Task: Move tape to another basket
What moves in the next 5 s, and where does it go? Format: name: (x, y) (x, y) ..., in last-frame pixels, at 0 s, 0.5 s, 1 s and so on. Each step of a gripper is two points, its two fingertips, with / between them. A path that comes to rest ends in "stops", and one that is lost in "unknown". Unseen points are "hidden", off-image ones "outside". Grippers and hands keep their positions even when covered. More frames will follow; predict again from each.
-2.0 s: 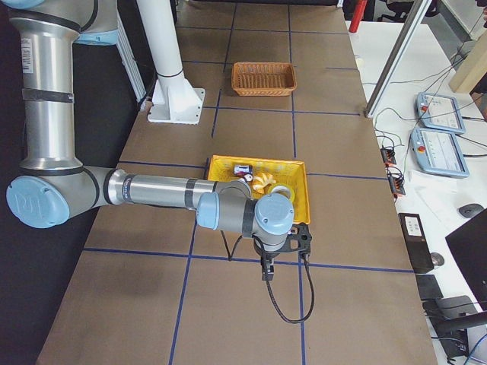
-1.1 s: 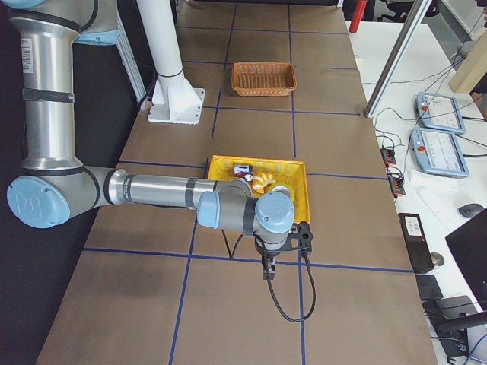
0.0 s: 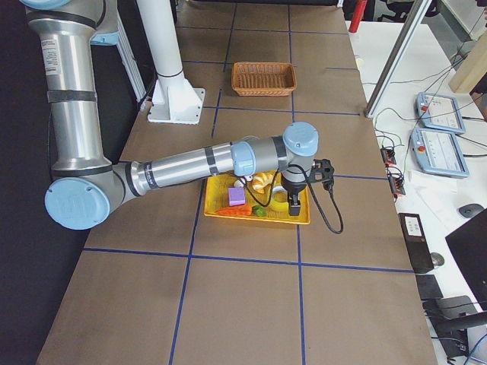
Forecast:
yellow tape roll: (281, 198) (281, 198) (281, 198) (281, 198) (281, 198) (285, 196) (288, 194) (292, 171) (296, 142) (290, 112) (276, 83)
robot's left gripper: outside outside outside outside outside outside outside outside (281, 7)/(279, 11) (278, 28)/(279, 28) (273, 37)/(278, 33)
robot's right gripper: (288, 184)/(291, 207) (285, 177)/(285, 197) (283, 186)/(283, 204) (282, 194)/(281, 213) (281, 198)/(280, 215) (281, 206)/(280, 210) (294, 195)/(293, 199) (302, 169)/(302, 173) (299, 145)/(299, 150) (288, 116)/(287, 120) (272, 93)/(271, 97)

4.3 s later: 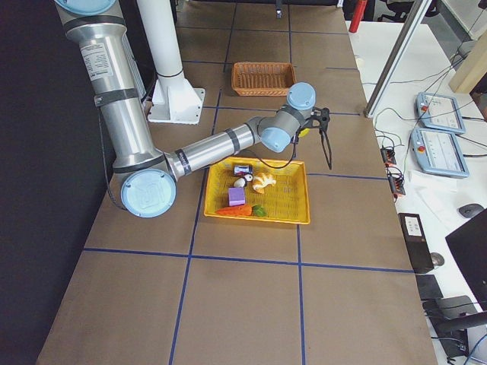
yellow tape roll: (298, 127) (283, 97) (268, 74) (254, 55) (245, 49) (239, 45) (236, 44) (235, 42) (236, 39) (237, 37) (245, 40)
robot's left gripper: (279, 20)/(279, 22) (276, 33)/(279, 31) (267, 42)/(272, 34) (255, 43)/(262, 30) (251, 42)/(259, 26) (245, 44)/(253, 28) (239, 45)/(247, 28) (237, 43)/(245, 29) (238, 39)/(239, 37) (240, 35)/(241, 34) (255, 31)/(255, 31)
robot's right gripper: (294, 130)/(294, 134) (280, 104)/(279, 108) (266, 80)/(265, 84) (253, 64)/(252, 68) (242, 58)/(241, 62) (237, 53)/(236, 57) (235, 51)/(234, 55) (233, 50)/(232, 54) (233, 47)/(232, 55) (236, 42)/(231, 60) (242, 45)/(237, 64)

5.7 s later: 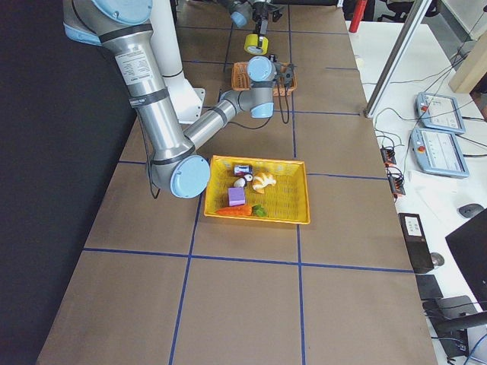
yellow tape roll: (256, 44) (259, 54) (262, 64) (262, 71) (261, 78) stops
robot's left gripper: (259, 49)/(259, 49) (264, 60)/(264, 60) (264, 73)/(264, 73) (261, 79)/(261, 79) (264, 75)/(263, 80) (275, 51)/(273, 61) (282, 26)/(279, 34) (285, 6)/(282, 13) outside outside outside
robot's right gripper: (275, 65)/(271, 86) (295, 91)/(294, 111) (300, 126)/(304, 144) (303, 148)/(309, 167) (305, 160)/(312, 180) (295, 196)/(302, 220) (276, 225)/(280, 252) (276, 231)/(278, 258) stops

